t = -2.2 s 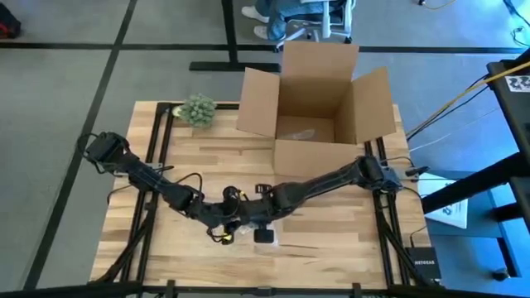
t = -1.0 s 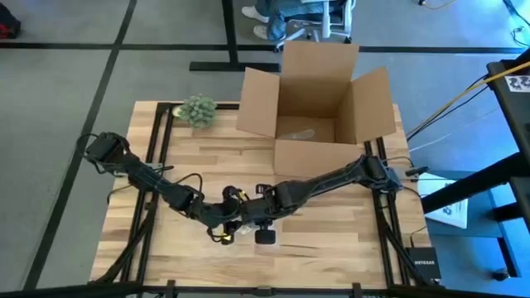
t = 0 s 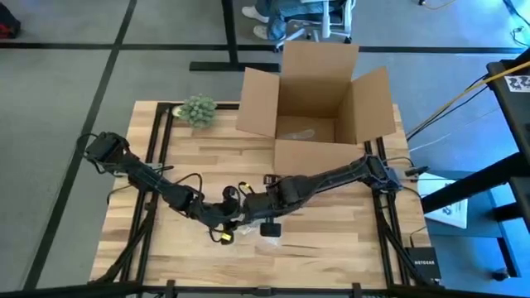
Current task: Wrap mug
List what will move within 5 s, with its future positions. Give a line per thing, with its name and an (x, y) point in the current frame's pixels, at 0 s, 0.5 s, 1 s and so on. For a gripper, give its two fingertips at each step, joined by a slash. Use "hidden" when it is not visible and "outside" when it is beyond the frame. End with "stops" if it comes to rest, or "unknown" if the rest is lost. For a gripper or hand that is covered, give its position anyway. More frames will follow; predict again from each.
right gripper: (251, 219)/(251, 213) (251, 220)/(251, 215) (249, 224)/(249, 220) (247, 227)/(247, 223) (249, 229)/(249, 225) (251, 230)/(251, 226) (251, 230)/(251, 226) (251, 230)/(251, 226) (250, 230)/(250, 225) (249, 230)/(249, 223) (251, 230)/(250, 220)

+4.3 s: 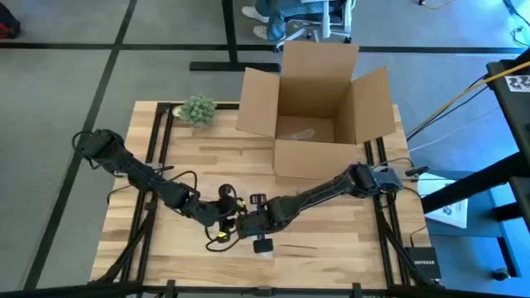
left gripper: (246, 225)/(248, 209) (246, 225)/(248, 209) (246, 225)/(248, 209) (231, 220)/(234, 205) (216, 214)/(221, 201) (201, 209)/(207, 196) (196, 202)/(206, 190) (198, 196)/(206, 187) (201, 195)/(204, 191) (207, 197)/(209, 194) (219, 203)/(221, 201)
right gripper: (248, 230)/(248, 224) (250, 230)/(250, 221) (252, 230)/(251, 218) (262, 233)/(263, 220) (272, 237)/(275, 223) (282, 240)/(287, 226) (286, 243)/(293, 230) stops

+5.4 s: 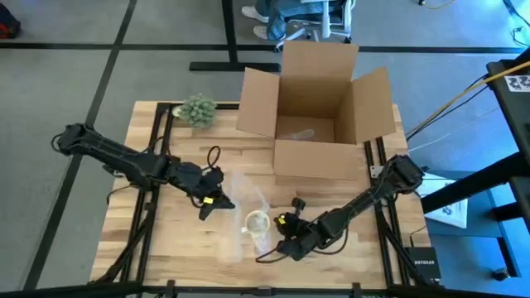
clear bubble wrap sheet: (245, 218) (253, 224) (251, 226) (250, 225) (250, 225) (250, 225) (251, 225) (251, 226) (252, 227) stops
left gripper: (234, 208)/(235, 205) (253, 220)/(254, 218) (259, 223)/(260, 221) (259, 223)/(260, 221) (256, 227)/(258, 222) (254, 230)/(258, 222) (255, 231)/(260, 222) (256, 232)/(261, 222) (235, 226)/(238, 216) (247, 224)/(248, 216) (257, 229)/(259, 222)
right gripper: (277, 237)/(283, 223) (272, 233)/(276, 219) (272, 232)/(276, 218) (262, 231)/(265, 218) (262, 231)/(264, 218) (261, 230)/(263, 218) (259, 229)/(261, 220) stops

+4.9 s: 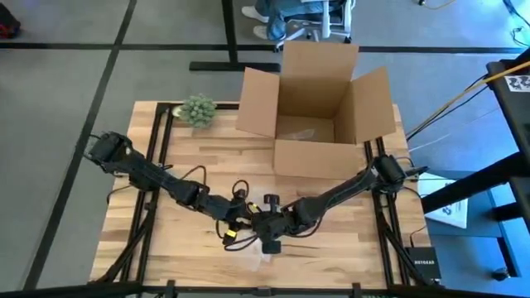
left gripper: (257, 228)/(258, 222) (259, 230)/(261, 225) (259, 230)/(261, 225) (259, 230)/(261, 225) (254, 229)/(256, 219) (260, 227)/(262, 219) (259, 227)/(261, 219) (259, 228)/(261, 219) (258, 227)/(259, 218) (238, 233)/(239, 225) (255, 228)/(257, 219)

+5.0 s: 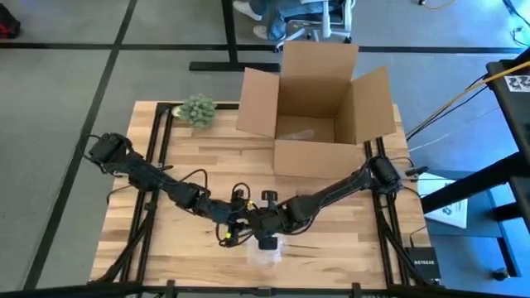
right gripper: (257, 226)/(257, 221) (265, 230)/(266, 223) (274, 234)/(275, 224) (267, 248)/(270, 237) (262, 232)/(264, 224) (256, 226)/(257, 219) (254, 226)/(256, 219) (256, 227)/(258, 219) (257, 230)/(259, 221) (262, 228)/(264, 219) (271, 226)/(275, 217)

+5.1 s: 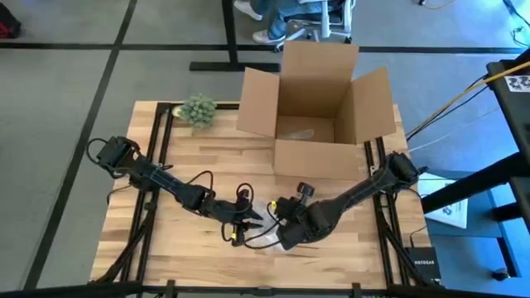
clear bubble wrap sheet: (267, 227) (267, 227) (264, 230) (259, 235) (257, 237) (260, 240) (264, 239) (264, 233) stops
left gripper: (263, 226)/(263, 219) (263, 228)/(262, 221) (263, 229)/(262, 222) (263, 229)/(262, 223) (255, 232)/(256, 225) (240, 246)/(241, 239) (254, 248)/(254, 241) (264, 226)/(263, 218) (253, 209)/(252, 200) (256, 213)/(255, 205) (264, 222)/(264, 214)
right gripper: (273, 226)/(278, 217) (265, 225)/(268, 219) (263, 228)/(264, 223) (264, 233)/(263, 228) (264, 234)/(263, 229) (264, 232)/(263, 227) (265, 231)/(264, 226) stops

